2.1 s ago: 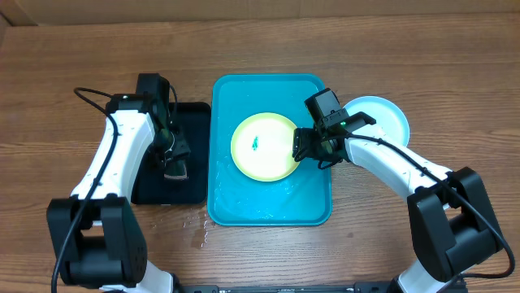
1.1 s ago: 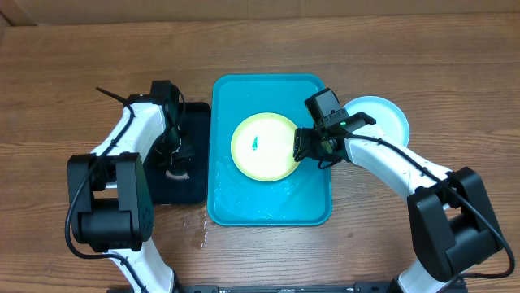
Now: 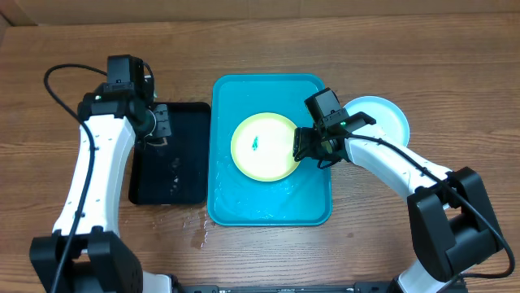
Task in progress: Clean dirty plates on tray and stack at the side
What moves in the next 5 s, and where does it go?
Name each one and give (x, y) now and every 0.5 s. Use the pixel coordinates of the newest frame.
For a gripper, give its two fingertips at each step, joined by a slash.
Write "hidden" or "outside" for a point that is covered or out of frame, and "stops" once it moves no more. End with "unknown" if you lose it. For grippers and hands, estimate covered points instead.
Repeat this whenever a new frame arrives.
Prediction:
green and tan sponge: (157, 131) (166, 133) (167, 136) (168, 138) (170, 137) (171, 135) (172, 133) (175, 130) (184, 124) (207, 114) (248, 117)
robot's left gripper: (156, 130)/(156, 130) (164, 133)/(164, 133) (167, 140)/(167, 140) (167, 140)/(167, 140) (168, 140)/(169, 140) (168, 139)/(169, 139) (170, 137)/(170, 137) (174, 134)/(174, 134) (175, 131)/(175, 131) (209, 119)/(209, 119) (243, 123)/(243, 123)
robot's right gripper: (295, 148)/(318, 150) (298, 147)/(314, 149) (299, 149)/(311, 151) (301, 150)/(302, 150) (302, 149)/(302, 150) (300, 148)/(302, 148) (300, 148)/(301, 148) (295, 149)/(303, 151) (297, 151)/(297, 151) (292, 154)/(292, 154) (291, 155)/(292, 155)

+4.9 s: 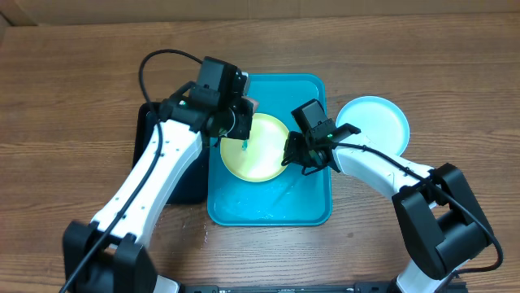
green and tan sponge: (247, 116) (251, 120) (253, 123) (250, 132) (248, 135) (246, 136) (241, 139) (241, 140) (249, 143) (242, 123) (237, 136)
robot's left gripper: (241, 122)/(241, 122) (246, 125)/(247, 125) (248, 126)/(248, 126) (246, 135)/(246, 135) (245, 137)/(245, 137) (244, 138)/(244, 138) (240, 142)/(241, 142) (240, 142)/(240, 142) (251, 147)/(251, 147) (241, 117)/(242, 117) (237, 137)/(238, 137)

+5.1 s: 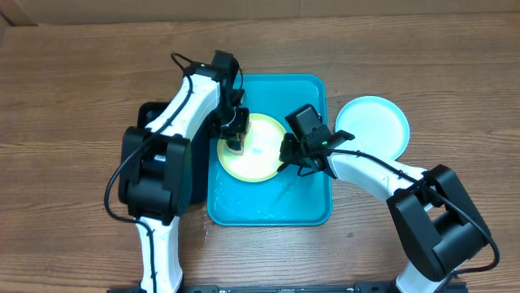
green and tan sponge: (236, 140) (248, 141) (251, 133) (241, 131) (249, 130) (258, 130) (252, 132) (238, 137) (234, 143) (235, 146) (237, 147)
robot's left gripper: (238, 141)/(238, 141) (256, 151)/(257, 151) (247, 131)/(248, 131) (241, 138)/(241, 138) (244, 148)/(244, 148) (262, 135)/(262, 135) (245, 129)/(246, 129) (239, 136)/(239, 136) (236, 144)/(236, 144) (261, 154)/(261, 154) (255, 134)/(255, 134)

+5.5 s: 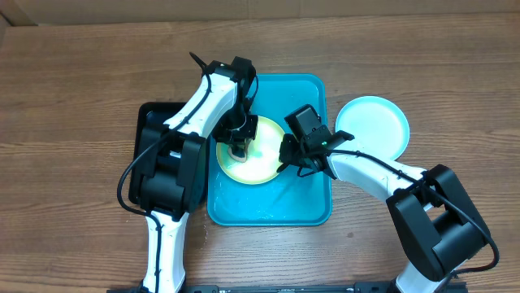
yellow plate: (251, 150) (251, 149) (251, 149) (251, 149) (251, 149) (251, 149) (251, 149) (252, 147) (253, 144) (255, 142) (255, 140)
green and tan sponge: (239, 148) (259, 152) (229, 155) (187, 157) (182, 169) stops
robot's left gripper: (241, 149)/(242, 149) (264, 161)/(264, 161) (217, 141)/(217, 141) (181, 152)/(182, 152) (175, 161)/(181, 161) (174, 163)/(182, 160) (159, 133)/(172, 129) (109, 147)/(153, 126) stops
robot's right gripper: (288, 153)/(288, 153) (288, 153)/(288, 153) (288, 153)/(288, 153) (288, 153)/(288, 153) (288, 153)/(288, 153) (287, 153)/(289, 153) (283, 150)/(295, 152) (286, 148)/(293, 149) (289, 147)/(290, 148) (291, 142)/(291, 142) (290, 142)/(295, 143)

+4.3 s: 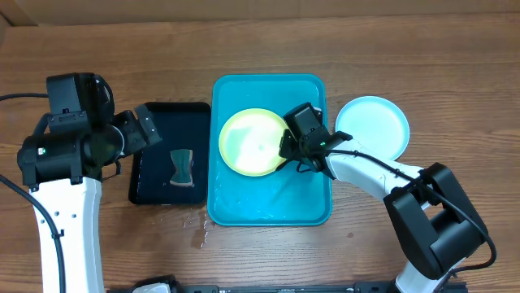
yellow plate: (254, 142) (255, 140) (256, 138) (257, 138) (258, 137) (245, 123) (221, 108) (190, 116) (175, 96) (163, 76) (146, 59)
robot's right gripper: (290, 145)/(291, 145) (291, 142)/(293, 142) (291, 144)/(296, 145) (293, 146)/(293, 146) (295, 147)/(295, 147) (291, 127)/(291, 127) (259, 110)/(259, 110) (234, 121)/(234, 121) (219, 103)/(219, 103) (210, 71)/(210, 71) (193, 56)/(193, 56)

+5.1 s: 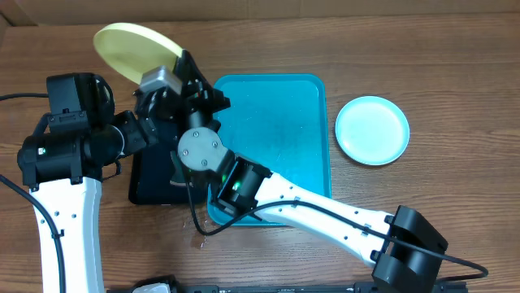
yellow plate: (141, 57) (143, 53) (145, 50) (145, 50) (145, 50) (145, 49) (145, 48) (145, 46) (179, 77) (221, 90) (309, 90)
robot's right gripper: (187, 57)/(187, 57) (184, 53)/(184, 53) (185, 50)/(185, 50) (185, 50)/(185, 50) (185, 50)/(185, 50) (185, 50)/(185, 50) (185, 50)/(185, 50) (192, 50)/(192, 50) (221, 75)/(222, 75) (258, 95)/(259, 95) (352, 100)/(352, 100)

